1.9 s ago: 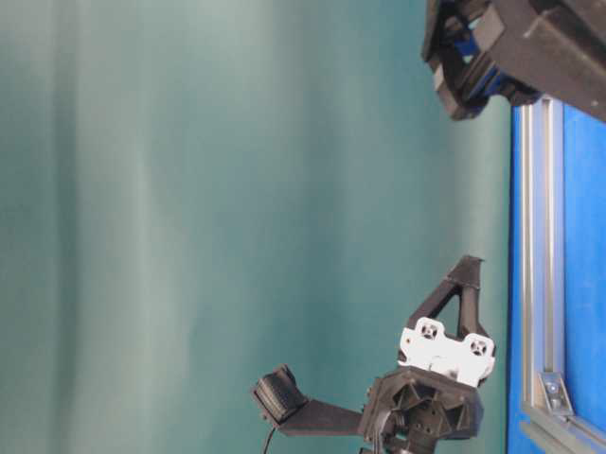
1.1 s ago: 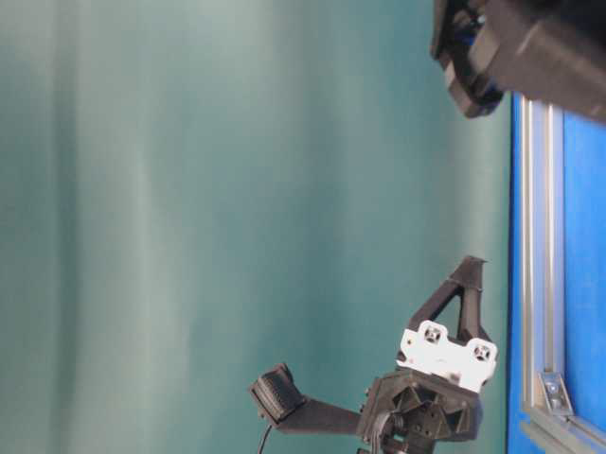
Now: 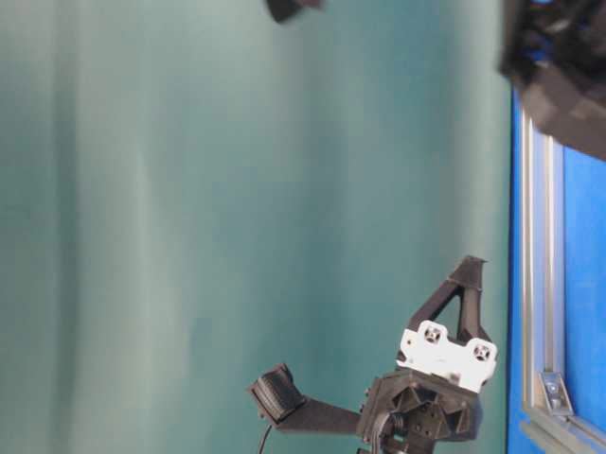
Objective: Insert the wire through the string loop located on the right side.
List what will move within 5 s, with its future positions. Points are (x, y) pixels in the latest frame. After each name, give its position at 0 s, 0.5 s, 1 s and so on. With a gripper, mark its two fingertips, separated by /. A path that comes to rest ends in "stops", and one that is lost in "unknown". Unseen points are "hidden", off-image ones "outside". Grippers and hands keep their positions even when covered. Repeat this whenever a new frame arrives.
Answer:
left gripper: (482, 260)/(478, 257) (482, 260)/(478, 257) (482, 260)/(478, 257) (482, 260)/(478, 257) (481, 260)/(477, 257) (481, 260)/(477, 257) (481, 260)/(477, 257) (481, 260)/(477, 257) (477, 260)/(473, 257) (468, 259)/(464, 256) (464, 258)/(460, 256)

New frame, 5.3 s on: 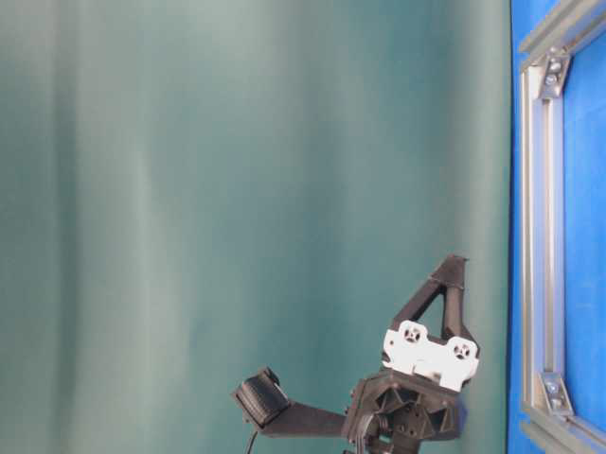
left gripper: (463, 258)/(459, 256) (459, 258)/(455, 256) (455, 257)/(452, 255) (455, 257)/(452, 255) (455, 257)/(452, 255) (455, 257)/(452, 255) (455, 257)/(452, 255) (455, 257)/(452, 255) (455, 257)/(452, 255) (490, 257)/(484, 254) (532, 256)/(525, 253)

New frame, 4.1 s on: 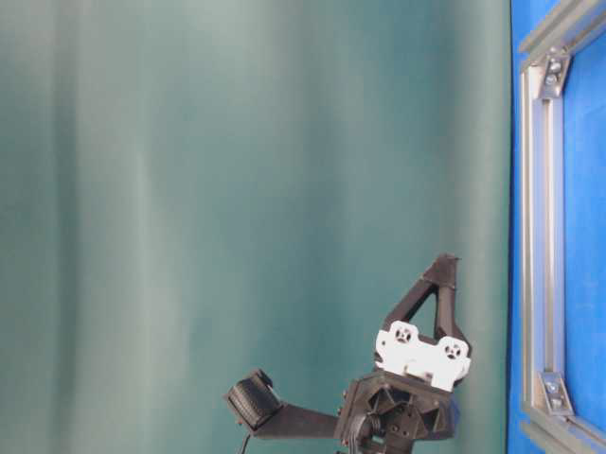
left gripper: (455, 257)/(452, 255) (498, 256)/(492, 254) (541, 255)/(533, 252) (583, 254)/(574, 251) outside outside outside outside outside outside outside

